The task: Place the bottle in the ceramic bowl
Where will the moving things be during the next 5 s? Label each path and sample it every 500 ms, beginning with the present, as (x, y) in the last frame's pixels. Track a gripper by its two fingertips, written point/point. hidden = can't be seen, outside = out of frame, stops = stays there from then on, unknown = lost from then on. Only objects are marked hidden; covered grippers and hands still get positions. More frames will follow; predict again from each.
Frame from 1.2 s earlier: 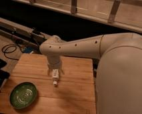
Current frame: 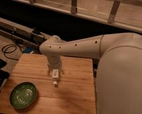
small white bottle: (56, 74) (56, 74) (56, 74) (56, 74) (56, 74) (56, 74) (56, 74) (56, 74) (56, 74) (54, 74) (52, 73)
robot's right gripper: (50, 75)/(64, 73) (50, 75)/(64, 73) (50, 74)/(64, 73) (42, 72)/(56, 69) (42, 71)/(55, 68) (50, 72)/(63, 72) (50, 72)/(63, 71) (46, 74)/(59, 73) (51, 77)/(63, 76) (52, 80)/(63, 79) (52, 79)/(54, 79)

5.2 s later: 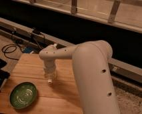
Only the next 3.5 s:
small white bottle: (51, 73) (42, 75) (36, 86) (34, 88) (30, 94) (29, 94) (29, 95) (28, 95)
robot's right gripper: (50, 78)/(51, 77) (43, 78)/(44, 78) (37, 90)/(39, 90) (36, 93)/(37, 93) (31, 100)/(32, 99) (29, 102)/(32, 100) (23, 105)/(37, 98) (21, 106)/(39, 96)

